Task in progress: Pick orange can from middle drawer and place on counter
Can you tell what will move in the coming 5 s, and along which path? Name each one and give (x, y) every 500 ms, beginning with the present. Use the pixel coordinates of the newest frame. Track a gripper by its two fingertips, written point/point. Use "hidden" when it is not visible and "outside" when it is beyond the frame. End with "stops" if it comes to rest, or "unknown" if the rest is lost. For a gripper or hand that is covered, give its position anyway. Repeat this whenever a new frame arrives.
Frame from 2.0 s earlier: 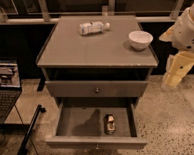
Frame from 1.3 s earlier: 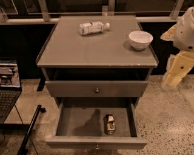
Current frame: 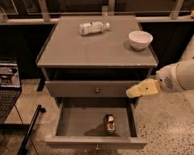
robot gripper with yellow fingers: (128, 94)/(157, 73) (128, 89)/(159, 68) (124, 91)/(154, 75) (120, 94)/(147, 83) (117, 96)/(144, 88) (115, 99)/(141, 92) (111, 106)/(135, 101) (107, 110)/(130, 106) (104, 112)/(127, 108) (102, 114)/(124, 110) (100, 117)/(122, 113)

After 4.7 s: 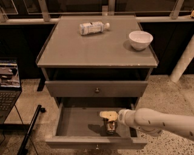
orange can: (110, 124) (110, 124) (110, 124) (110, 124) (110, 124) (110, 124) (111, 124) (112, 123) (114, 121) stops
robot gripper with yellow fingers: (101, 114)/(123, 111) (100, 118)/(121, 114) (99, 121)/(119, 117) (97, 123)/(117, 118) (96, 123)/(116, 118) (97, 124)/(118, 119) (101, 125)/(117, 120) (106, 125)/(117, 121) (109, 125)/(117, 122) stops

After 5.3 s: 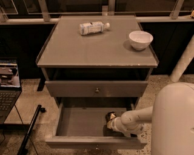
orange can: (113, 121) (112, 119) (115, 110) (121, 107) (120, 107) (118, 109) (116, 113) (115, 113) (114, 113) (112, 108) (110, 97)
robot gripper with yellow fingers: (108, 125)/(117, 122) (107, 123)/(116, 120) (110, 116)/(119, 110) (117, 113)/(126, 108) (116, 113)/(125, 109) (114, 115)/(123, 110) (112, 120)/(122, 114) (111, 121)/(121, 114) (110, 121)/(120, 114) (107, 117)/(118, 107) (105, 107)/(117, 94)

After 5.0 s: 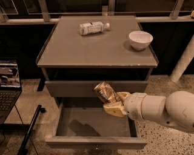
orange can: (110, 97) (109, 94) (107, 78) (106, 61) (103, 47) (102, 36) (102, 34) (104, 36) (105, 37) (106, 40) (106, 44)
robot gripper with yellow fingers: (105, 107)/(117, 94) (104, 104)/(117, 91) (103, 89)/(115, 75) (102, 72)/(114, 59) (100, 58)/(111, 47) (99, 47)/(110, 39) (100, 44)/(109, 36) (102, 44)/(110, 37) (103, 46)/(111, 39) (102, 47)/(113, 39) (97, 51)/(116, 36)

